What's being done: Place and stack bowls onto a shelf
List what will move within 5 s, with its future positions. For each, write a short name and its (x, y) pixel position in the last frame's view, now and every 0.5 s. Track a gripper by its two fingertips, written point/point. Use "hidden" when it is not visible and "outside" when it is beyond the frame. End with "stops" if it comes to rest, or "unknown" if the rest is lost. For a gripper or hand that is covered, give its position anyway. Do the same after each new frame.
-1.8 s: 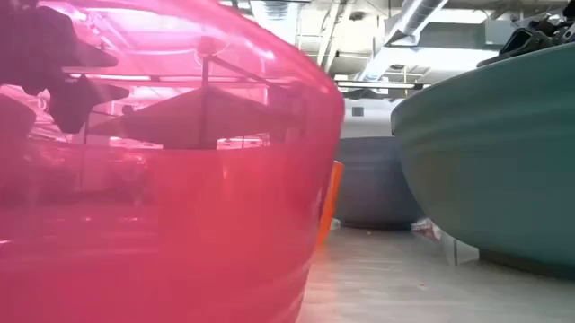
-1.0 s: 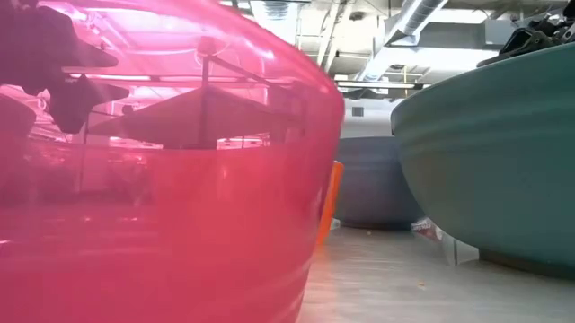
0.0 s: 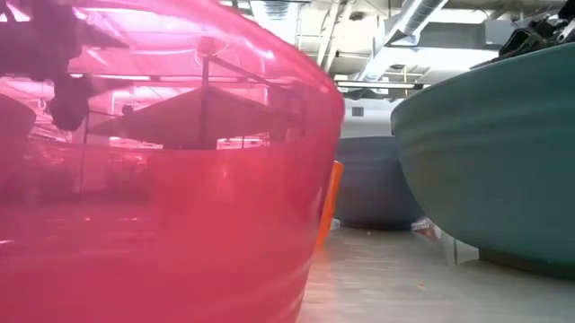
gray-blue bowl: (377, 183) (377, 183) (377, 183) (377, 183) (377, 183) (381, 176) (354, 148) (304, 110) (254, 72) (239, 69) (233, 75)
green bowl: (508, 160) (508, 160) (508, 160) (508, 160) (508, 160) (512, 158) (517, 156) stops
robot's left gripper: (134, 76)/(128, 43) outside outside outside outside outside outside outside outside outside outside
robot's right gripper: (469, 73)/(463, 82) (458, 66)/(455, 77) outside (448, 42)/(451, 48) (424, 125)/(435, 137) (418, 194)/(431, 197) (384, 79)/(384, 80) (305, 58)/(305, 58) (274, 92)/(275, 93) (270, 90)/(277, 95) (279, 47)/(289, 57)

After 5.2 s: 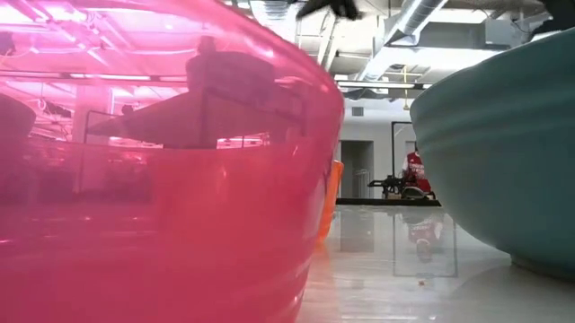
green bowl: (521, 154) (521, 154) (521, 154) (521, 154) (521, 154) (503, 151) (481, 147) (402, 117) (323, 86) (244, 56) (242, 61)
robot's left gripper: outside (6, 68)/outside outside outside outside outside outside outside outside outside outside
robot's right gripper: (290, 5)/(299, 18) outside outside outside/(364, 5) (477, 51)/(450, 70) (462, 139)/(427, 152) (442, 158)/(441, 158) (325, 15)/(326, 16) (278, 37)/(279, 38) (276, 70)/(276, 71) (271, 66)/(283, 75)

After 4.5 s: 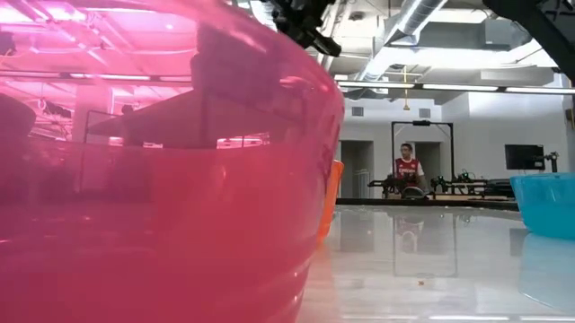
gray-blue bowl: (234, 77) (235, 77) (236, 77) (236, 77) (236, 77) (236, 77) (236, 77) (236, 77) (248, 77) (256, 77) (257, 77)
green bowl: (244, 56) (242, 61) (239, 66) (238, 68) (238, 68) (238, 68) (238, 68) (238, 68) (248, 69) (256, 70) (257, 70)
pale pink bowl: (7, 144) (7, 144) (7, 144) (7, 144) (8, 144) (15, 139) (22, 56) hidden hidden (359, 65) (204, 57)
robot's left gripper: outside outside outside outside outside outside (45, 44)/(45, 44) outside (295, 66)/(295, 66) (327, 98)/(327, 98) (281, 61)/(281, 61)
robot's right gripper: (276, 70)/(276, 71) (271, 66)/(283, 75) outside outside outside outside outside outside outside outside outside

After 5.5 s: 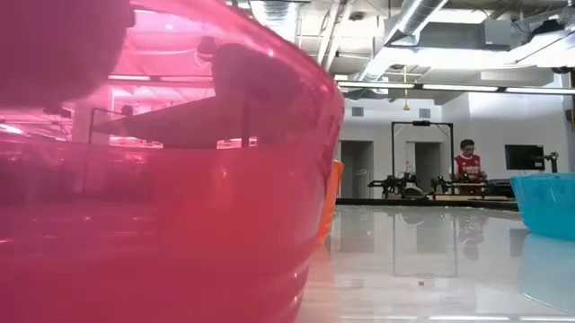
pale pink bowl: (49, 49) (76, 154) (84, 161) (92, 167) (101, 167) (101, 167) (101, 167) (101, 167) (106, 129) (112, 79) hidden
translucent pink bowl: (157, 170) (180, 163) (193, 163) (206, 162) (214, 161) (214, 161) (214, 161) (214, 161) (229, 161) (249, 160) (249, 160)
orange bowl: (250, 205) (271, 205) (334, 204) (396, 204) (433, 204) stops
robot's left gripper: (64, 66)/(64, 66) (106, 168)/(106, 168) (222, 142)/(222, 142) (126, 165)/(126, 165) (153, 158)/(152, 150) (132, 69)/(126, 37) outside outside outside outside outside
robot's right gripper: outside outside outside outside outside outside (258, 27)/(301, 64) (217, 137)/(273, 168) (258, 162)/(261, 163) (222, 77)/(225, 79) outside

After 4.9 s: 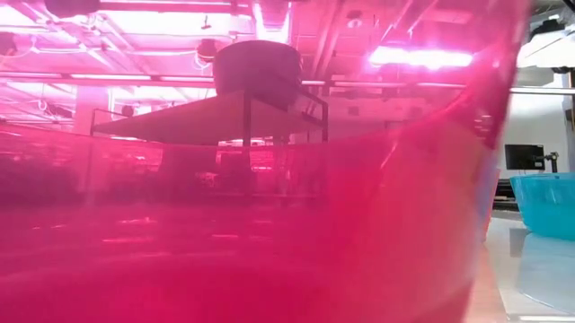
pale pink bowl: hidden (259, 16) (265, 41) (266, 60) (265, 65) (264, 66) (263, 65) stops
robot's left gripper: outside outside (122, 3)/outside (124, 4)/outside (124, 4)/outside (123, 6)/outside (125, 7)/outside (124, 11)/outside outside outside outside
robot's right gripper: outside (306, 25)/(306, 25) (310, 49)/(310, 49) (306, 52)/(309, 54) (295, 47)/(305, 53) (299, 28)/(307, 34) (298, 44)/(300, 45) (300, 50)/(302, 51) (297, 34)/(299, 36) (300, 35)/(302, 37) (298, 30)/(300, 32)

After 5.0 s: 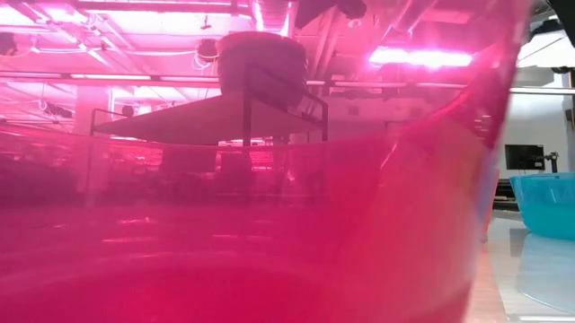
orange bowl: (433, 204) (433, 204) (433, 204) (433, 204) (433, 204) (433, 204) (433, 204) (440, 204) (459, 204) stops
white bowl: hidden (18, 136) (92, 128) (148, 144) (178, 159) (178, 158) (186, 146) (213, 138) (253, 165) (261, 170) (261, 170)
robot's left gripper: outside outside (144, 159)/(144, 159) (160, 165)/(161, 158) (167, 127)/(168, 87) (161, 45)/outside (156, 32)/outside (153, 38)/outside (151, 41)/(151, 1) (148, 40)/outside (146, 44)/(146, 4)
robot's right gripper: (298, 30)/(300, 32) outside outside outside outside (302, 70)/(325, 86) (287, 111)/(312, 126) (284, 159)/(303, 167) (263, 111)/(279, 123) (354, 76)/(363, 81) (319, 139)/(342, 145)

